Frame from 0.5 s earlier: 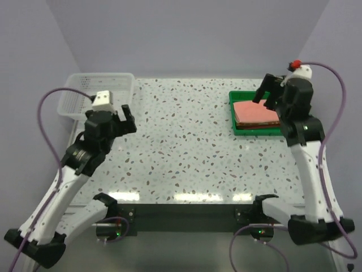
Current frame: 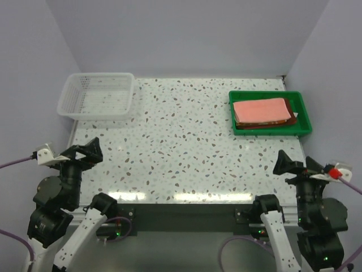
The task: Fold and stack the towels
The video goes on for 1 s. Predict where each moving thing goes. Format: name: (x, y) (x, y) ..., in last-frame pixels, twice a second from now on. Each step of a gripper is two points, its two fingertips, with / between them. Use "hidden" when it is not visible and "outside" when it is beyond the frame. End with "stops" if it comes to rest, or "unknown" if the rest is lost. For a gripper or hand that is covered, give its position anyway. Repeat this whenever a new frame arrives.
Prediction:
robot's left gripper: (75, 144)/(96, 137) (79, 149)/(99, 142) (86, 148)/(106, 141)
robot's right gripper: (282, 148)/(307, 154) (277, 151)/(302, 155) (274, 148)/(299, 152)

